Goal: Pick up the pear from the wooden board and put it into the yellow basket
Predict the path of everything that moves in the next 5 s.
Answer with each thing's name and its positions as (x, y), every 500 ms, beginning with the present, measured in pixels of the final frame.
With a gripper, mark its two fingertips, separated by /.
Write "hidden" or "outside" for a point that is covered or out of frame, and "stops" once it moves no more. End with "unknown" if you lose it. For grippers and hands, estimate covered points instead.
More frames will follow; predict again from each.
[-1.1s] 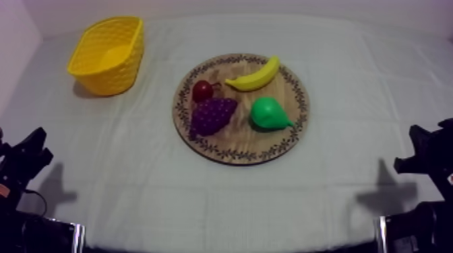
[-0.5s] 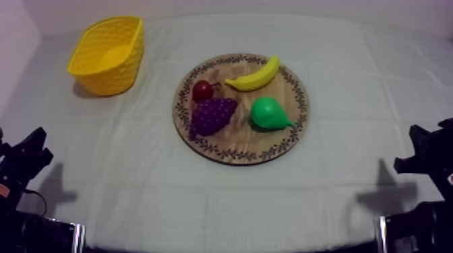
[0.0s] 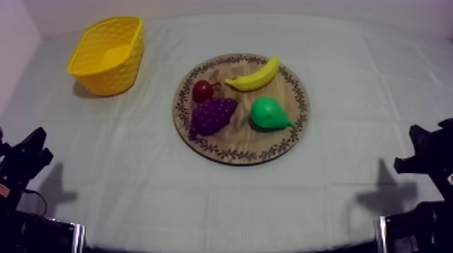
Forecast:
robot's left gripper: (43, 133)/(43, 133) (43, 133)/(43, 133) (44, 134)/(44, 134) (27, 68)/(28, 68) outside (237, 39)/(241, 43) (237, 71)/(269, 110) (245, 80)/(270, 110) (244, 82)/(271, 124) (251, 95)/(271, 137) (257, 100)/(274, 131)

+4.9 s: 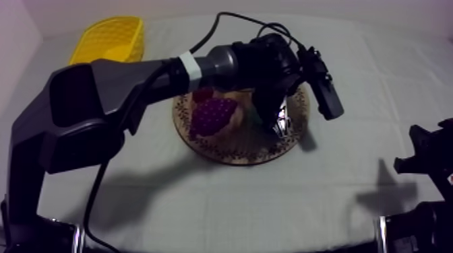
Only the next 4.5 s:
green toy pear: (268, 115) (235, 74) (151, 15) (98, 45) (105, 55) (103, 63) (108, 67) stops
robot's left gripper: (256, 101)/(274, 135) (230, 67)/(252, 95) (127, 15)/(155, 32) (86, 50)/(113, 59) (90, 55)/(116, 62) (90, 59)/(117, 65) (90, 51)/(96, 51) (45, 91)/(45, 91) (49, 140)/(49, 140) (48, 132)/(48, 132)

